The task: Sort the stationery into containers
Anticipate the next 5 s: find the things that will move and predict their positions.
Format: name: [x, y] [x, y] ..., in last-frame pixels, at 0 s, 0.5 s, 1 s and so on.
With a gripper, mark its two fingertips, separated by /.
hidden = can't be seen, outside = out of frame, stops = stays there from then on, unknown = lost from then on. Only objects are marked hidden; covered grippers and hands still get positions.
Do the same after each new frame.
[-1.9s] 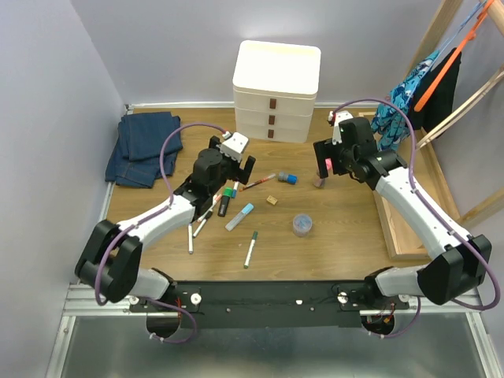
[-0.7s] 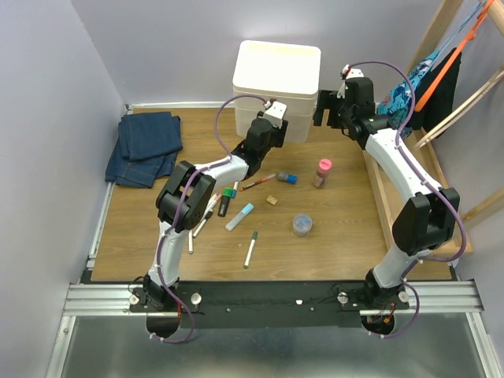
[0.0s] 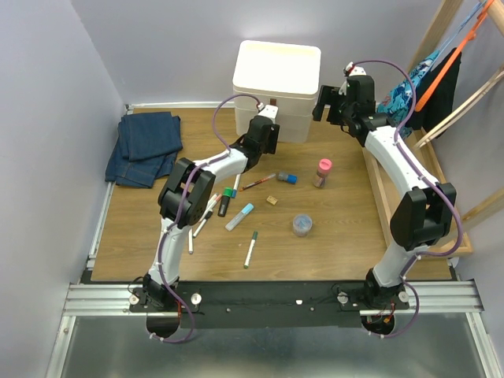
robot's left gripper: [260, 139]/[272, 142] [261, 139]/[273, 143] [256, 144]/[263, 155] [258, 132]/[265, 137] [268, 143]/[275, 145] [266, 145]/[273, 144] [268, 137]/[274, 135] [270, 136]/[275, 134] [266, 142]/[273, 139] [266, 138]/[272, 136] [269, 136]/[273, 135]
robot's right gripper: [315, 112]/[339, 115] [315, 111]/[339, 114] [314, 119]/[338, 121] [315, 121]/[339, 124] [313, 125]/[336, 128] [312, 125]/[335, 128] [309, 124]/[331, 127] stops

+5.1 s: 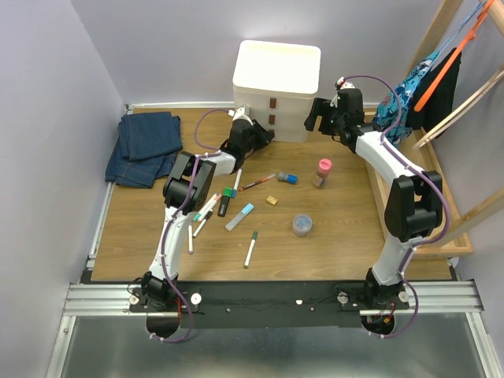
white bottom drawer: [273, 123] [273, 124] [272, 132] [271, 145] stops
blue and grey cylinder: [287, 178] [287, 178] [287, 178] [287, 178] [287, 178] [287, 178] [287, 178] [287, 178] hidden hidden [274, 168]
robot's left gripper: [270, 136]/[272, 135] [270, 138]/[270, 138] [267, 147]/[267, 147] [266, 165]/[266, 165] [262, 167]/[267, 165] [244, 163]/[252, 166] [205, 160]/[223, 171] [205, 163]/[224, 179] [200, 163]/[220, 178] [201, 164]/[221, 178] [199, 170]/[219, 183]
robot's right gripper: [306, 123]/[328, 127] [306, 123]/[328, 126] [307, 124]/[328, 128] [309, 126]/[331, 130] [309, 134]/[331, 133] [281, 177]/[292, 159] [281, 176]/[287, 160] [288, 188]/[294, 175] [288, 185]/[294, 171] [287, 186]/[291, 178] [275, 177]/[278, 171]

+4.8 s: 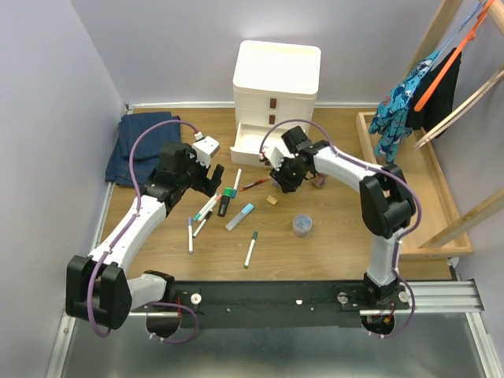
blue and grey cylinder: [281, 184] [265, 143] hidden [265, 145] [268, 139] [271, 132] [271, 132] hidden hidden hidden hidden
small tan eraser: [272, 200] [272, 200] [272, 200] [272, 200] hidden hidden hidden hidden hidden [271, 144] [271, 143]
robot's left gripper: [200, 168]/[220, 181] [199, 169]/[219, 182] [199, 169]/[220, 181] [200, 168]/[220, 180] [190, 164]/[213, 173] [193, 172]/[216, 182] [191, 175]/[214, 185] [191, 175]/[214, 185] [191, 174]/[214, 185] [195, 175]/[217, 186] [233, 167]/[248, 171]
robot's right gripper: [283, 191]/[286, 185] [266, 151]/[269, 145] [266, 153]/[269, 147] [263, 147]/[273, 136] [268, 186]/[275, 173] [268, 201]/[274, 189] [266, 207]/[271, 197] [268, 204]/[270, 200] [259, 168]/[262, 164] [261, 139]/[267, 132] [261, 147]/[269, 138]

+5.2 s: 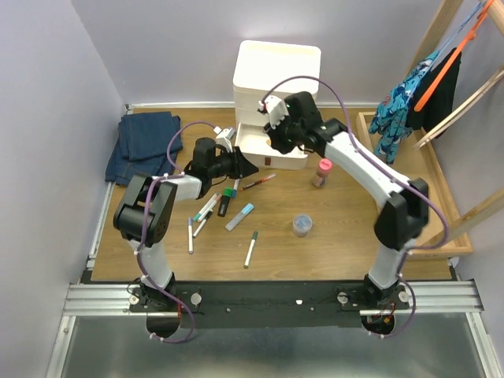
white bottom drawer: [271, 147] [271, 147] [271, 147] [271, 147] [271, 147] [271, 145] [272, 134] [273, 124] stops
small tan eraser: [271, 143] [271, 143] [271, 143] [271, 143] [271, 143] [271, 140] [273, 132] hidden hidden hidden hidden
robot's left gripper: [256, 168]/[258, 168] [265, 156]/[265, 156] [267, 151]/[267, 151] [266, 148]/[266, 148] [264, 161]/[264, 161] [267, 155]/[267, 155] [270, 143]/[272, 142] [268, 133]/[274, 131] [259, 152]/[265, 148] [257, 155]/[266, 154] [218, 160]/[229, 159]
robot's right gripper: [271, 147]/[273, 145] [275, 148]/[275, 148] [277, 144]/[277, 144] [278, 141]/[278, 141] [279, 142]/[279, 142] [281, 141]/[281, 141] [283, 141]/[283, 141] [285, 139]/[285, 139] [278, 139]/[283, 137] [273, 127]/[278, 127] [265, 134]/[272, 135]

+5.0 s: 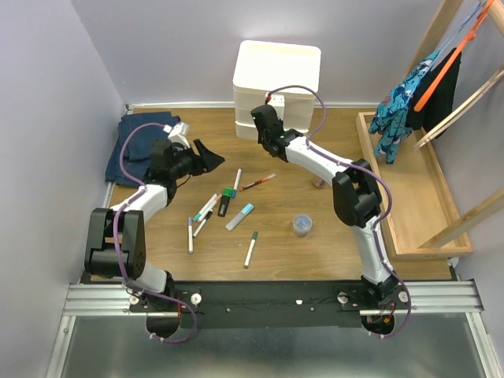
white middle drawer: [274, 109] [274, 109] [274, 109] [274, 109] [274, 109] [274, 109] [274, 112] [273, 116] [272, 121] [270, 129] [270, 130]
robot's left gripper: [214, 160]/[225, 158] [193, 159]/[202, 155] [191, 157]/[200, 153] [186, 159]/[195, 155] [186, 158]/[195, 154] [186, 158]/[195, 154] [185, 160]/[194, 155] [184, 159]/[193, 155] [184, 158]/[193, 154] [183, 160]/[192, 156] [183, 164]/[193, 159]
robot's right gripper: [265, 134]/[273, 134] [266, 127]/[275, 128] [270, 120]/[279, 120] [271, 123]/[277, 123] [268, 121]/[275, 121] [266, 121]/[273, 121] [269, 123]/[269, 123] [269, 128]/[269, 128] [263, 145]/[263, 145] [261, 153]/[261, 153] [256, 163]/[267, 161]

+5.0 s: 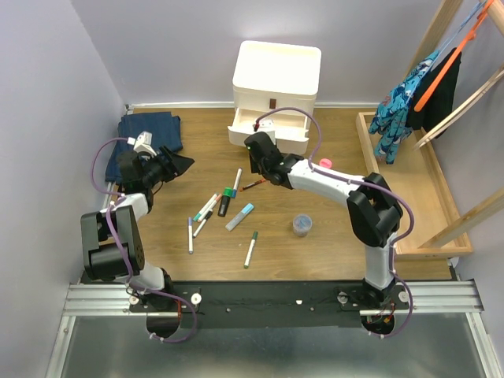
robot's left gripper: [183, 163]/[193, 159] [183, 158]/[195, 158] [193, 160]/[204, 162] [199, 159]/[210, 160] [201, 161]/[211, 161] [203, 161]/[213, 161] [204, 161]/[215, 161] [204, 156]/[214, 156] stops
robot's right gripper: [255, 162]/[266, 160] [290, 162]/[301, 161] [318, 163]/[338, 162] [315, 172]/[334, 169] [313, 173]/[331, 170] [314, 180]/[330, 176] [311, 173]/[322, 169] [314, 146]/[326, 141] [287, 121]/[296, 110] [282, 124]/[288, 112] [278, 132]/[284, 120]

